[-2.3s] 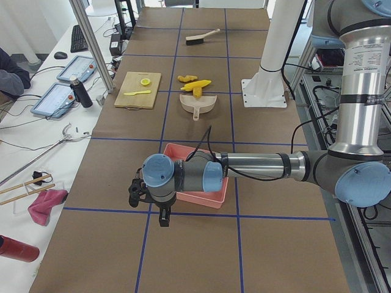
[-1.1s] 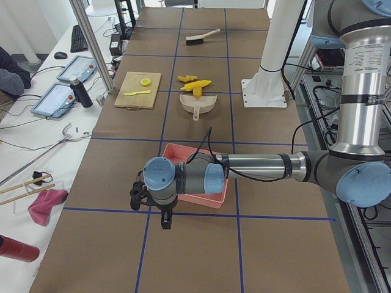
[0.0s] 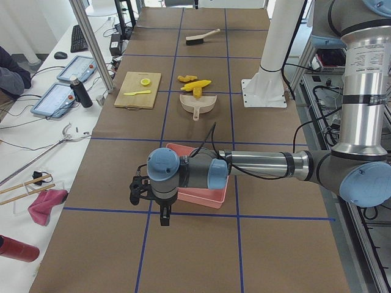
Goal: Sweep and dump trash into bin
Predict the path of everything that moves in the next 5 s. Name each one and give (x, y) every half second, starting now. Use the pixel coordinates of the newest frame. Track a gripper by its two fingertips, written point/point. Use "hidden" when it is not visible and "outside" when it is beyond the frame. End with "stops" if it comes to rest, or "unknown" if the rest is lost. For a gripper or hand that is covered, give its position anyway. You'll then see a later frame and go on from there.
robot's left gripper: (166, 220)/(168, 197) (166, 220)/(168, 197) (170, 224)/(172, 200) (171, 223)/(173, 199) (172, 223)/(174, 199) (173, 224)/(174, 201) (171, 221)/(173, 198) (165, 194)/(171, 174) (159, 160)/(170, 144) (167, 123)/(181, 114) (177, 111)/(193, 110)
robot's right gripper: (200, 12)/(200, 7) (200, 11)/(200, 6) (198, 8)/(197, 4) (205, 17)/(202, 13) (214, 28)/(210, 23) (215, 32)/(211, 27) (213, 35)/(210, 31) (216, 40)/(213, 35) (218, 41)/(215, 36) (216, 39)/(214, 36) (212, 34)/(212, 32)

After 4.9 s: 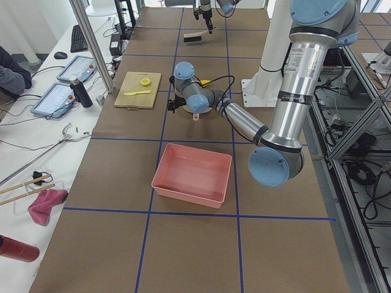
beige hand brush with black bristles: (197, 36) (189, 28) (188, 39) (188, 54) (190, 66) (196, 72) (200, 76) (201, 79) (204, 82) (208, 86) (210, 89)
yellow corn cob: (197, 85) (197, 85) (197, 85) (197, 85) (197, 85) (197, 85) (197, 85) (198, 86) (200, 89) (204, 93) (206, 96)
knobbly ginger root: hidden (187, 78) (187, 78) (187, 78) (187, 79) (188, 80) hidden hidden hidden hidden (190, 98)
robot's left gripper: (175, 112)/(191, 109) (183, 111)/(198, 111) (186, 116)/(202, 115) (187, 118)/(202, 117) (187, 117)/(202, 116) (188, 116)/(203, 116) (188, 117)/(203, 116) (189, 117)/(204, 116) (190, 118)/(204, 117) stops
robot's right gripper: (213, 35)/(212, 34) (206, 29)/(205, 27) (204, 38)/(202, 36) (202, 55)/(201, 53) (208, 65)/(207, 62) (216, 70)/(214, 68) (220, 75)/(218, 72) (218, 78)/(217, 75) (221, 83)/(220, 80) (226, 88)/(225, 85) (226, 91)/(226, 89)

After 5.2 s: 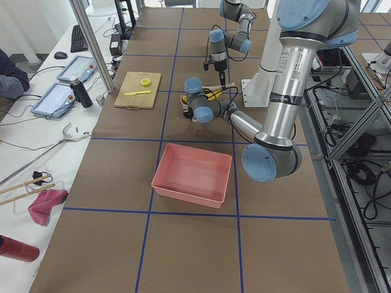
beige hand brush with black bristles: (210, 90) (208, 88) (206, 86) (203, 81) (201, 77) (200, 71) (199, 65) (199, 54) (198, 43) (197, 33) (199, 31)
beige dustpan: (198, 104) (198, 104) (197, 104) (197, 104) (197, 103) (195, 98) (194, 94) (189, 112) (183, 131) (179, 150) (188, 165)
yellow corn cob: (207, 96) (206, 96) (205, 96) (204, 96) (203, 94) (202, 88) (200, 83) (194, 101) (187, 120) (181, 138) (189, 154)
yellow-brown potato: hidden hidden hidden hidden hidden hidden (205, 90) (201, 107) (197, 126) (194, 144) (202, 157)
knobbly ginger root: (190, 98) (189, 99) (188, 99) (188, 99) (188, 98) (186, 93) (185, 89) (179, 109) (172, 130) (167, 151) (177, 168)
robot's left gripper: (192, 120)/(202, 120) (194, 121)/(200, 120) (194, 120)/(200, 120) (194, 119)/(200, 119) (194, 118)/(199, 118) (195, 114)/(200, 114) (194, 110)/(200, 109) (188, 119)/(194, 118) (188, 145)/(194, 143) (204, 171)/(209, 166) (220, 189)/(224, 182)
robot's right gripper: (226, 92)/(226, 90) (225, 91)/(225, 90) (222, 88)/(222, 87) (219, 82)/(219, 81) (218, 81)/(219, 80) (219, 78)/(219, 77) (217, 69)/(218, 68) (213, 49)/(212, 47) (207, 39)/(206, 38) (214, 34)/(214, 33) (216, 32)/(216, 31)

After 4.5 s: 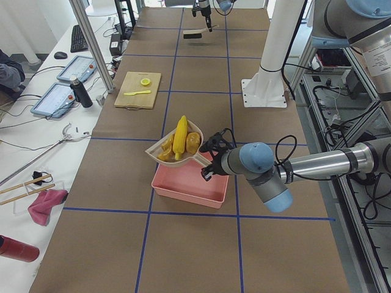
beige dustpan: (178, 148) (187, 164) (195, 176) (200, 180) (205, 185) (202, 175) (199, 164) (195, 145) (190, 122) (193, 111) (196, 102)
yellow corn cob: (180, 137) (188, 152) (192, 165) (184, 172) (176, 178) (172, 176) (168, 173) stops
yellow-brown potato: (193, 142) (201, 156) (206, 165) (201, 163) (197, 161) hidden hidden hidden (191, 162) stops
knobbly ginger root: (166, 149) (176, 166) (184, 179) hidden hidden hidden (180, 187) stops
robot's left gripper: (202, 169)/(208, 164) (219, 188)/(223, 181) (223, 190)/(227, 184) (224, 194)/(229, 188) (228, 194)/(234, 189) (230, 198)/(237, 194) (218, 180)/(225, 177) (206, 159)/(213, 157) (197, 137)/(204, 136) (195, 122)/(201, 122) (191, 113)/(196, 113)
robot's right gripper: (213, 34)/(213, 33) (216, 32)/(216, 31) (216, 33)/(216, 31) (215, 34)/(215, 32) (215, 35)/(215, 32) (211, 34)/(211, 28) (198, 16)/(199, 11) (196, 2)/outside (198, 3)/outside (198, 9)/(198, 5) (197, 11)/(198, 7)

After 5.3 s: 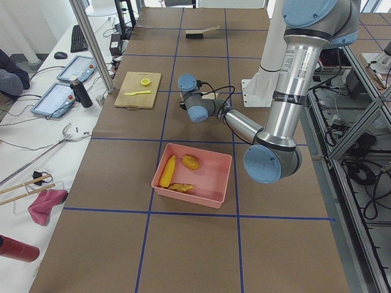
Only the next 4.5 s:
robot's left gripper: (192, 112)/(198, 112) (193, 112)/(199, 112) (192, 112)/(197, 112) (191, 111)/(198, 112) (188, 105)/(203, 105) (179, 104)/(194, 100) (156, 139)/(169, 128) (167, 203)/(171, 183) (175, 224)/(176, 202) (169, 224)/(168, 202)

